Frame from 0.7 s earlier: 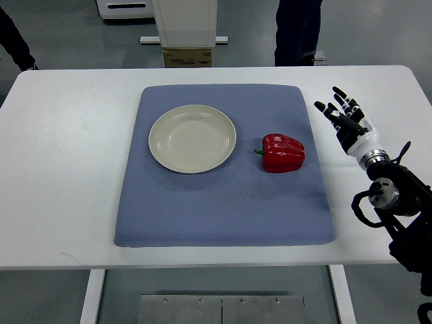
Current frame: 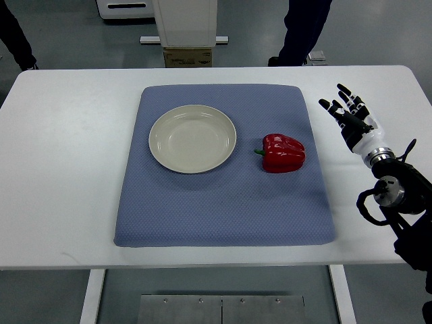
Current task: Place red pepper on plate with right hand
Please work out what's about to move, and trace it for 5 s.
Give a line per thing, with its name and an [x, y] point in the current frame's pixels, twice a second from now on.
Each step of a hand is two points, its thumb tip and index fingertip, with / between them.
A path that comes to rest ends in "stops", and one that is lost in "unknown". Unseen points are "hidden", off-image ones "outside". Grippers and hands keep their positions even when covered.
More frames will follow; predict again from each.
right robot hand: [320, 101]/[338, 85] [322, 100]/[340, 83] [323, 98]/[342, 82] [323, 96]/[341, 75] [322, 94]/[339, 69] [304, 113]/[312, 79] [281, 138]/[277, 93] [272, 157]/[262, 112] [277, 170]/[263, 127] [279, 171]/[265, 132] [280, 170]/[267, 134]

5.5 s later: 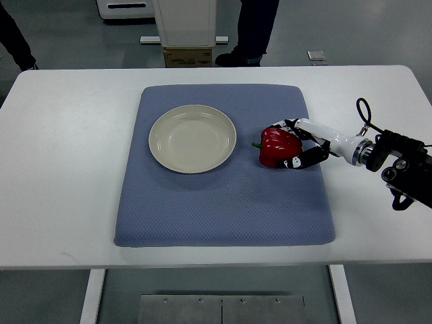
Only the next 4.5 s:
red bell pepper: [279, 147] [271, 118] [228, 110] [187, 122] [178, 138] [191, 139] [198, 137] [200, 137] [202, 140] [202, 140]
right robot hand: [277, 164]/[266, 129] [267, 135]/[258, 99] [224, 127]/[215, 88] [185, 139]/[172, 100] [176, 154]/[163, 117] [188, 155]/[179, 119] [193, 152]/[187, 118] [193, 150]/[187, 113] [190, 139]/[188, 96] [218, 115]/[225, 76]

